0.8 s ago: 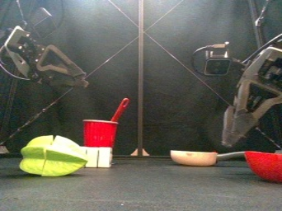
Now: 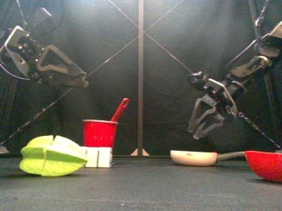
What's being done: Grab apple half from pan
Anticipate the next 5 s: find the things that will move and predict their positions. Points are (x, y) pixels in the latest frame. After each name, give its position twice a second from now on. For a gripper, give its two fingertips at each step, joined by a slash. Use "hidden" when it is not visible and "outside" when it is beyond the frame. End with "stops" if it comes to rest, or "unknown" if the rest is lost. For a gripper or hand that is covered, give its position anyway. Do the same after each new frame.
left gripper: (88, 84)/(85, 76) (88, 87)/(85, 78) (88, 89)/(85, 80) stops
right gripper: (190, 131)/(196, 138) (182, 127)/(188, 134) (175, 123)/(181, 130) (180, 125)/(186, 130) (190, 142)/(196, 145) (198, 156)/(203, 156) (198, 158)/(203, 157) (201, 157)/(204, 156) (203, 158)/(205, 157) (205, 160)/(207, 158) (206, 160)/(208, 158)

